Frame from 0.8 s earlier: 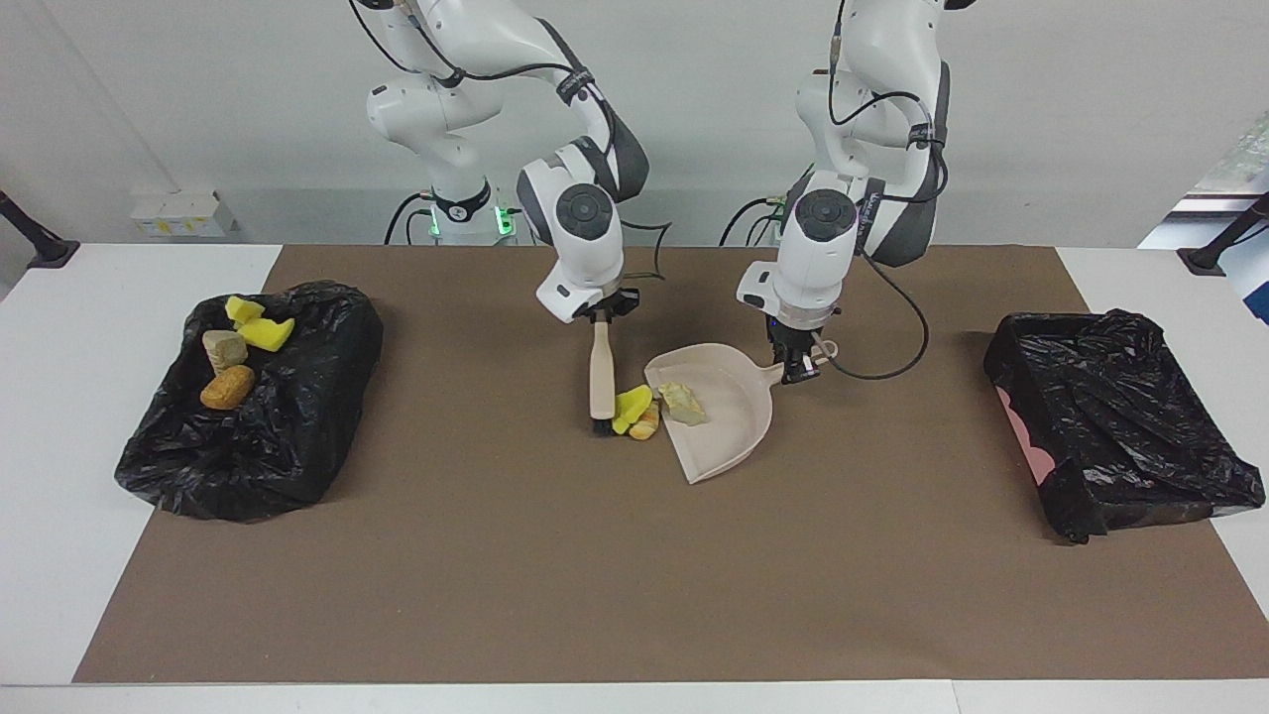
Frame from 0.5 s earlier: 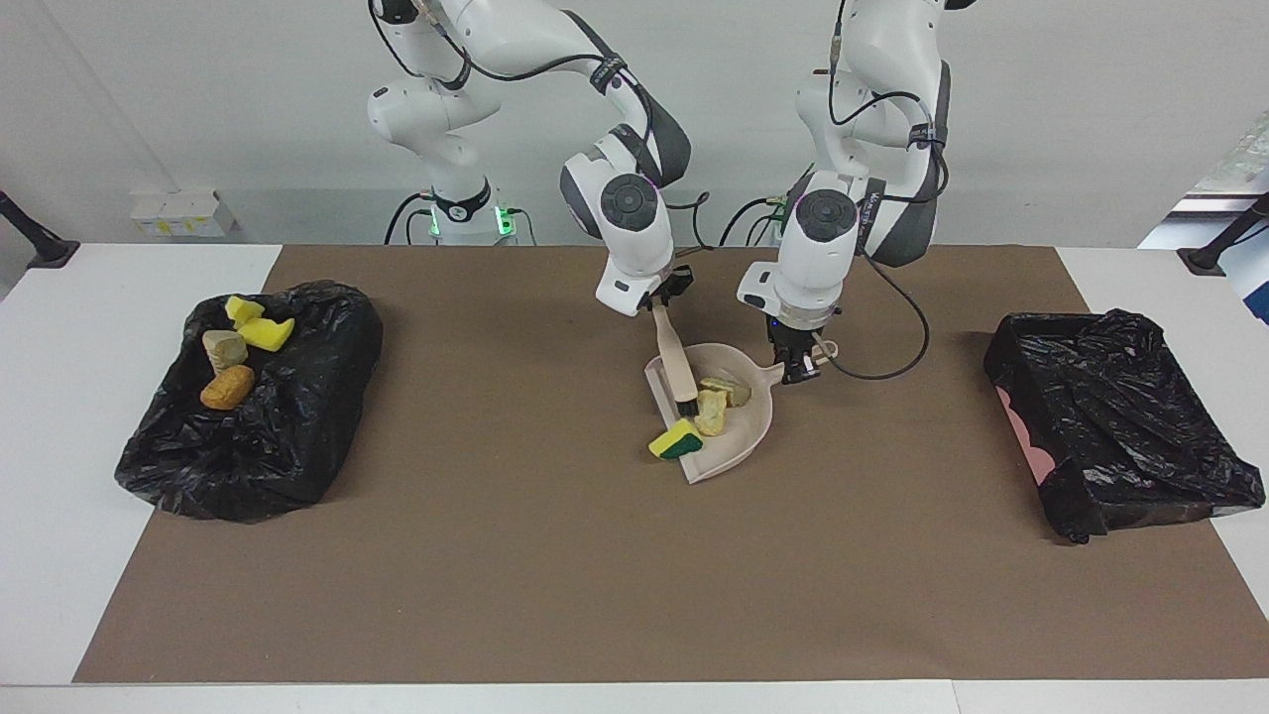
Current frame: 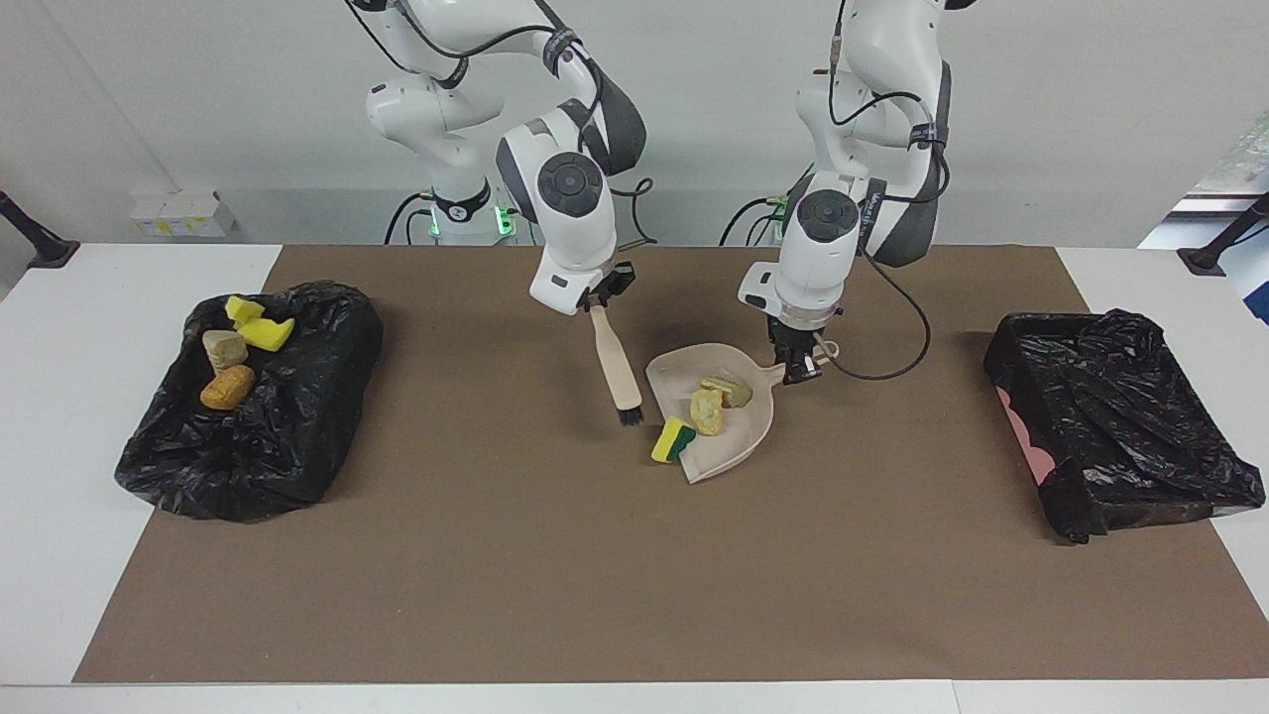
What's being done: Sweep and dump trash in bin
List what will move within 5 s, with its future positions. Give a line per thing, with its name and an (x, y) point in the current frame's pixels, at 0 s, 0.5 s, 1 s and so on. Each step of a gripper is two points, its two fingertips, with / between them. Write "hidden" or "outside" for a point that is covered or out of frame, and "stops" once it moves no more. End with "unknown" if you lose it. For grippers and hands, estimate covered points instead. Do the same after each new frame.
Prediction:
beige hand brush: (615, 361) (589, 419) (625, 410) (648, 393) (636, 371) (661, 341) (691, 309) (698, 303) stops
beige dustpan: (716, 407) (716, 407) (716, 407) (731, 405) (828, 410) (968, 394) (1113, 375) (1172, 373) (1218, 357) (1225, 342) (1139, 384)
yellow-green sponge: (674, 440) (674, 440) (683, 435) (743, 436) (838, 449) (991, 429) (1150, 406) (1207, 405) (1150, 434) (1150, 434) hidden
round pale bread piece: (706, 411) (706, 411) (708, 409) (740, 405) (834, 410) (972, 391) (1114, 368) (1170, 363) (1108, 428) (1108, 428) hidden
ridged pastry piece: (728, 391) (728, 391) (728, 391) (737, 377) (830, 380) (959, 363) (1093, 342) (1146, 337) (1088, 379) (1085, 377) hidden
robot's left gripper: (780, 368)/(788, 382) (780, 368)/(788, 382) (781, 369)/(789, 383) (797, 374)/(804, 389) (903, 384)/(911, 399) (1118, 341)/(1132, 356) (1245, 313)/(1265, 325) outside outside (1258, 291)/outside (1064, 359)/(1087, 370)
robot's right gripper: (586, 309)/(600, 305) (549, 371)/(563, 366) (626, 340)/(638, 333) (611, 345)/(624, 338) (607, 316)/(621, 313) (675, 260)/(688, 259) (685, 265)/(701, 265) (668, 278)/(717, 279) (585, 301)/(641, 295) (471, 334)/(534, 330) (379, 348)/(445, 347)

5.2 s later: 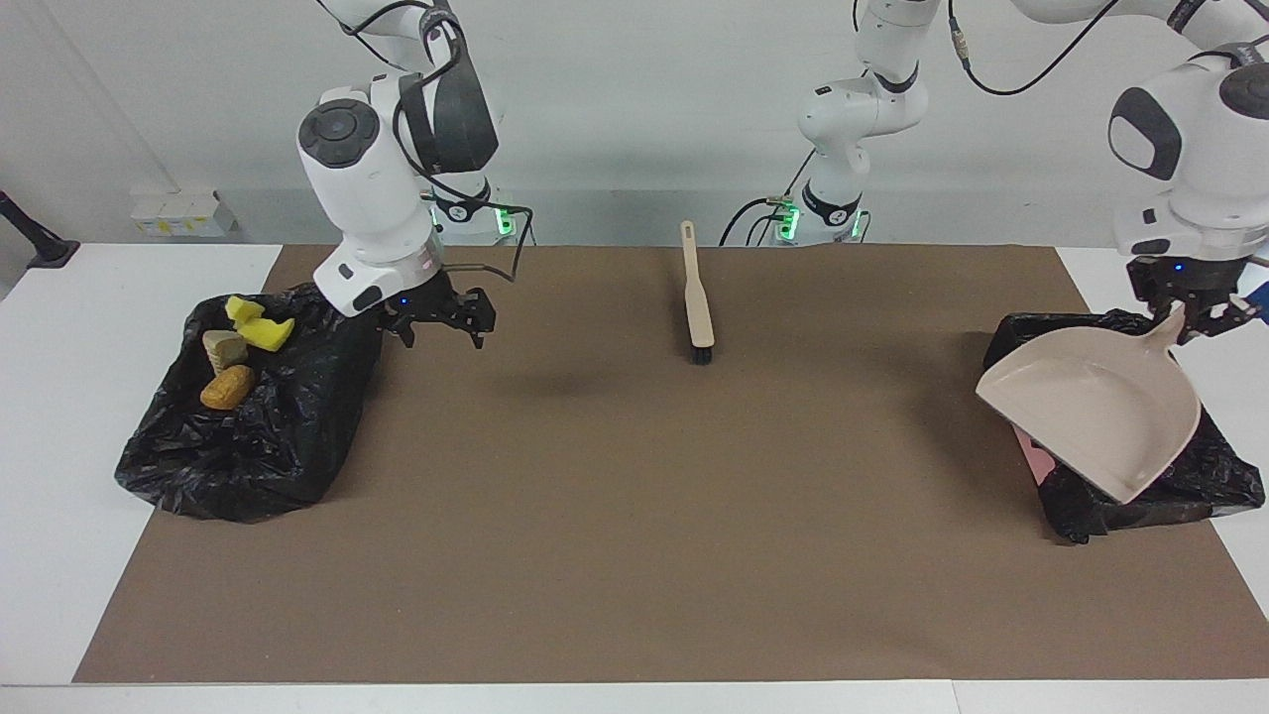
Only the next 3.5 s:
beige dustpan: (1097, 405) (873, 485) (762, 496) (738, 495) stops
robot's left gripper: (966, 383)/(988, 391) (798, 409)/(818, 412) (729, 418)/(748, 419) (715, 422)/(737, 422) (729, 408)/(787, 408) (880, 330)/(946, 337) (990, 238)/(1064, 246) (1002, 233)/(1080, 241)
robot's right gripper: (319, 346)/(389, 347) (262, 292)/(334, 296) (272, 271)/(342, 276) (271, 256)/(342, 261) stops

